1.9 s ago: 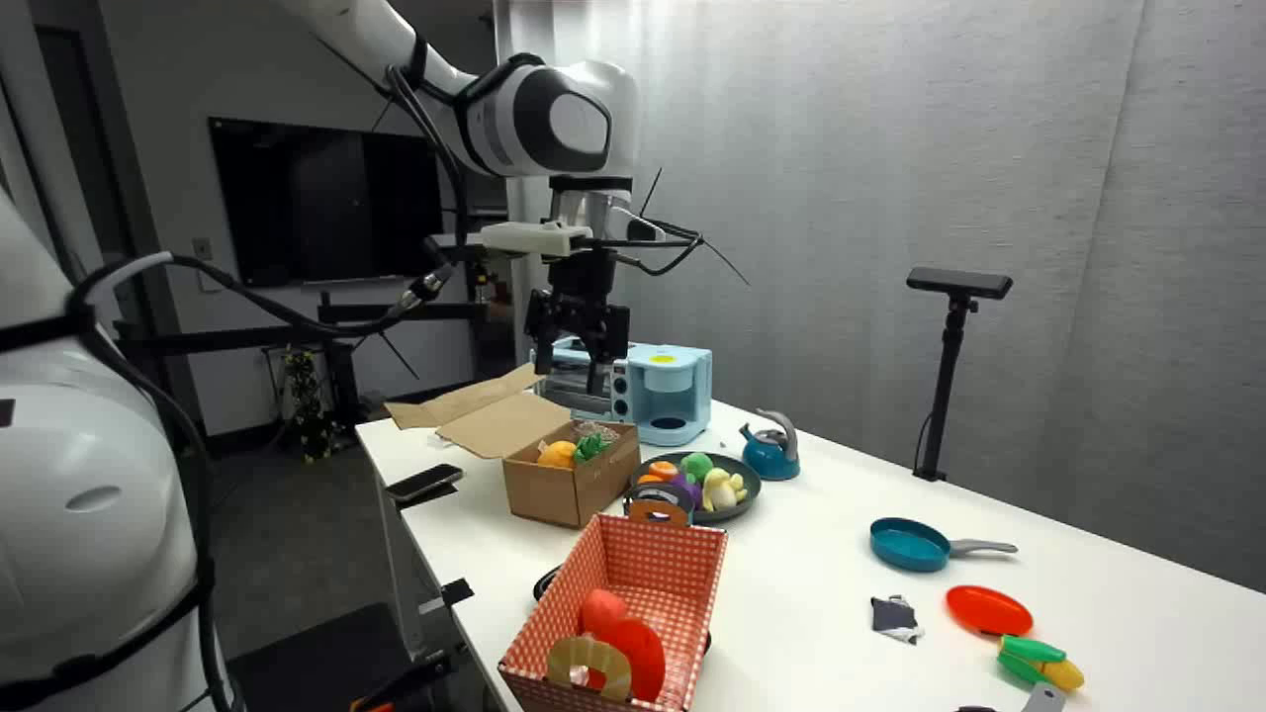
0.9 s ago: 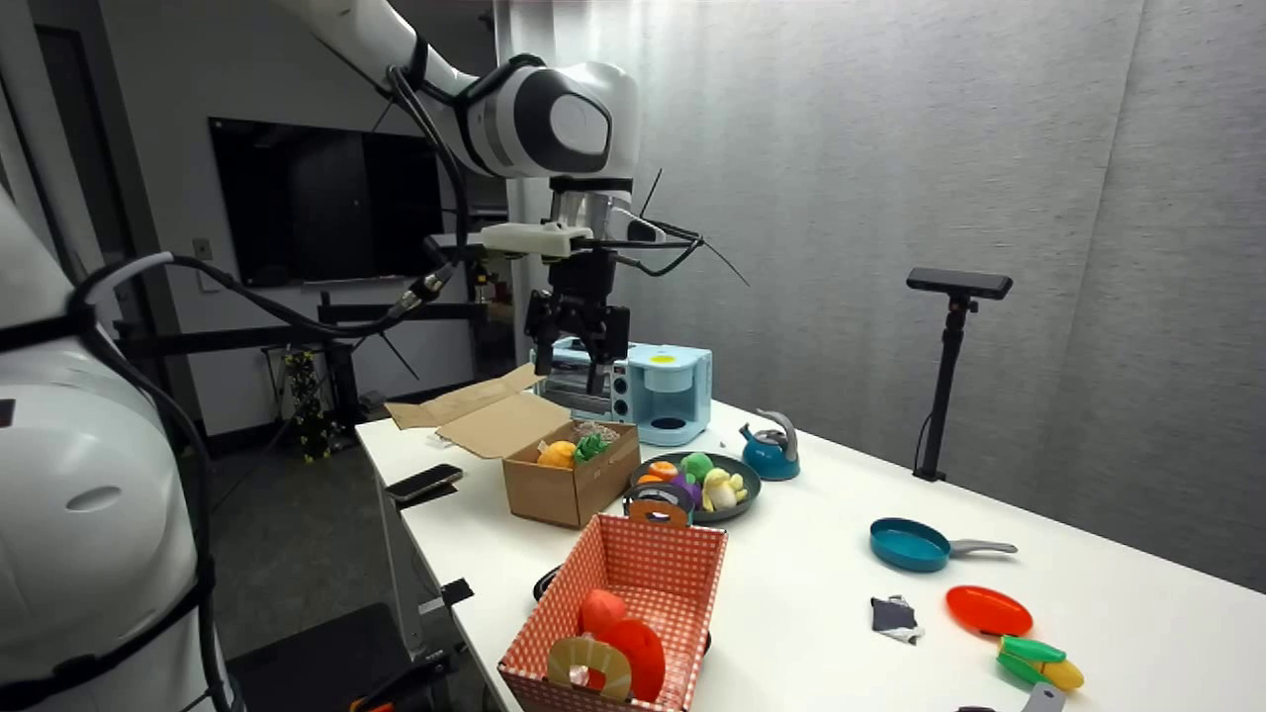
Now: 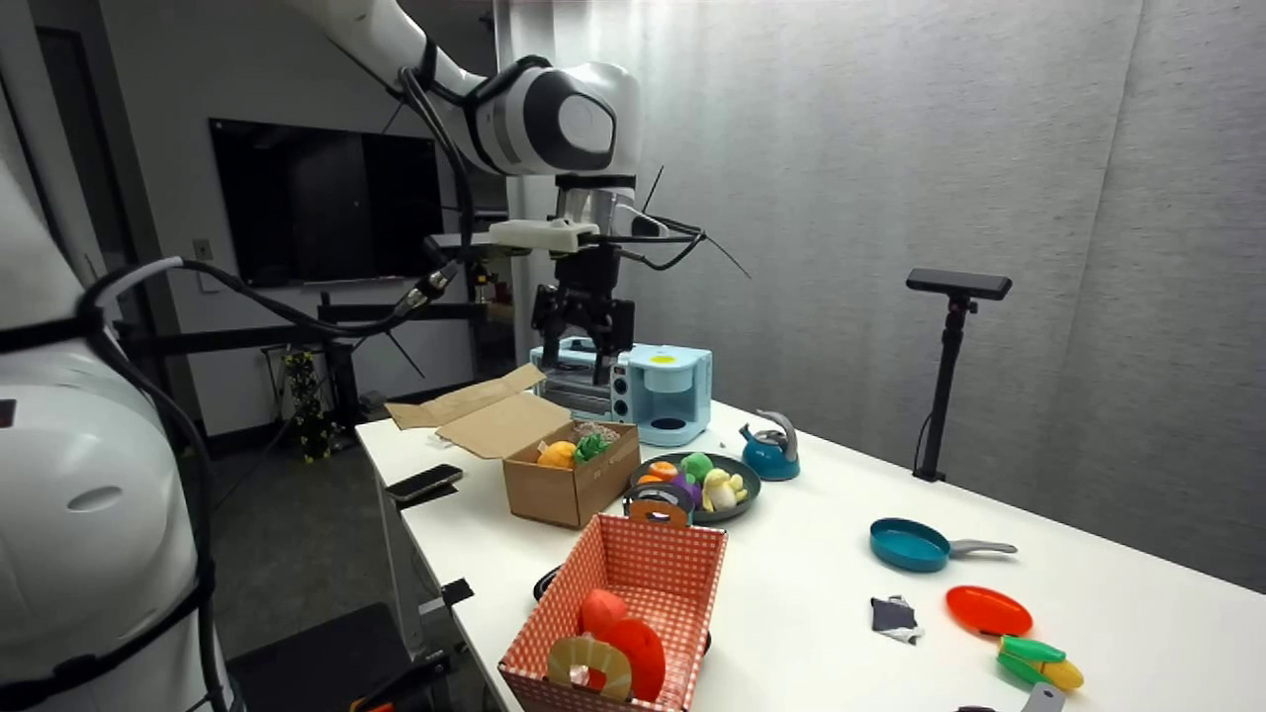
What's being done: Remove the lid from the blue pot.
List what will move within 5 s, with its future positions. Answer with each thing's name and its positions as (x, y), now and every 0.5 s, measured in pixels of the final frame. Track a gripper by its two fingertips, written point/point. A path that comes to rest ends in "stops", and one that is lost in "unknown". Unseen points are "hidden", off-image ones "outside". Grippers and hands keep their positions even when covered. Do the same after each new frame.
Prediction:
gripper: (600, 384)/(553, 368) (640, 361)/(596, 349) (662, 370)/(623, 357) (691, 373)/(663, 360) (688, 378)/(664, 364) (732, 384)/(708, 369) (745, 399)/(723, 385) (737, 404)/(715, 391) (737, 404)/(716, 391) (735, 402)/(714, 389) (711, 420)/(692, 408)

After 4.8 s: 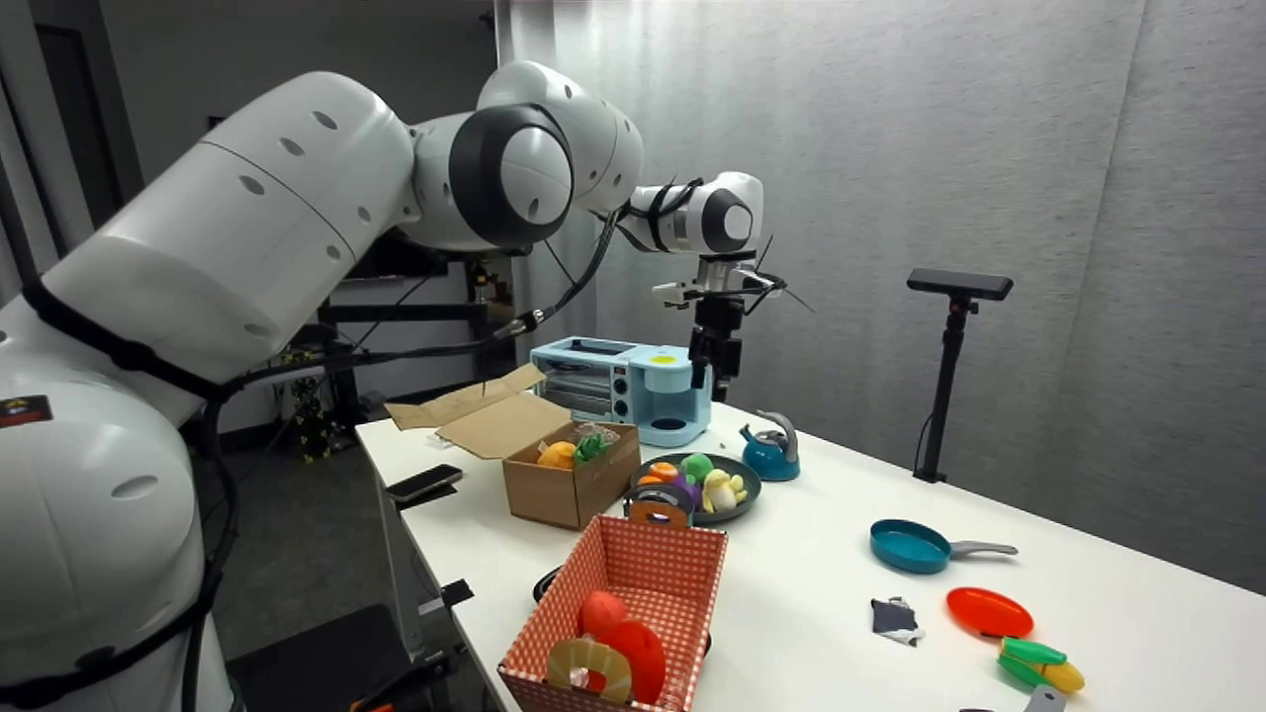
gripper: (718, 401)/(699, 389) (692, 460)/(675, 447) (650, 496)/(635, 483) (634, 499)/(623, 486) (631, 502)/(620, 488) (637, 504)/(625, 490) (649, 505)/(638, 491) (655, 505)/(647, 490) (668, 505)/(665, 492) (677, 506)/(685, 496) (788, 469)/(796, 463)

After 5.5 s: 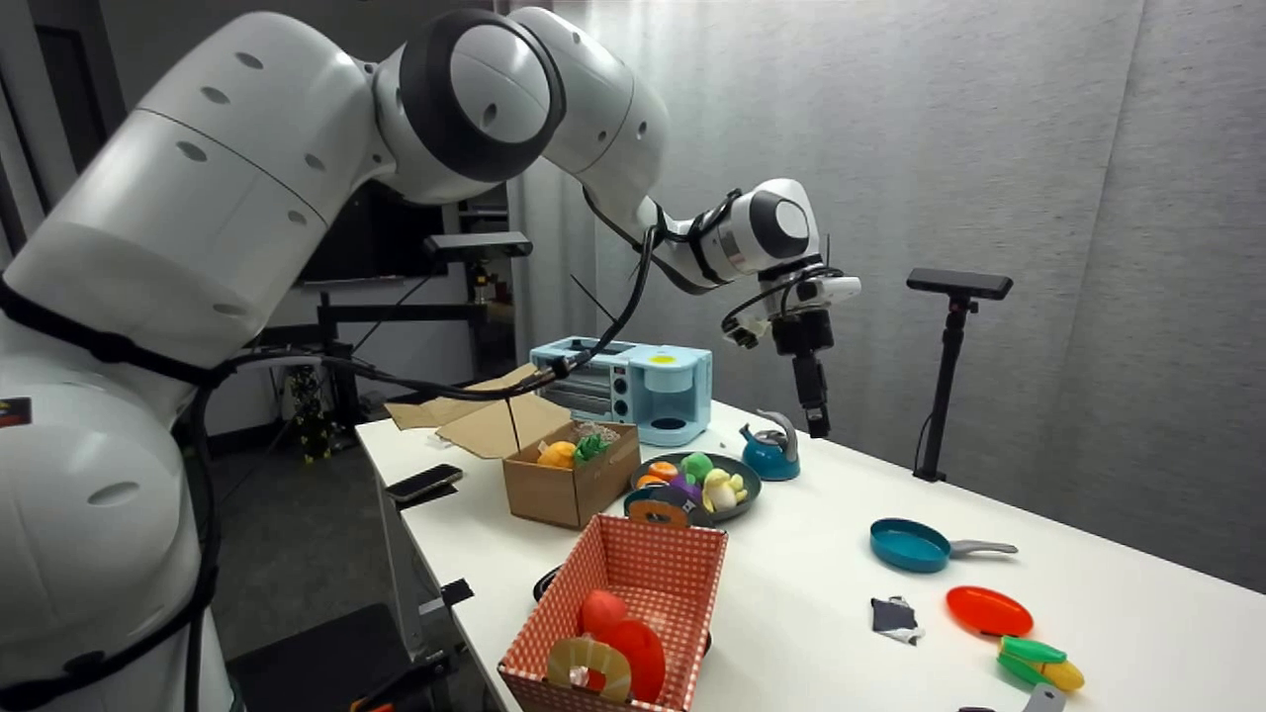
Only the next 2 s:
gripper: (820, 436)/(823, 431) (813, 432)/(812, 425) (798, 445)/(798, 440) (794, 454)/(792, 451) (791, 457)/(786, 454)

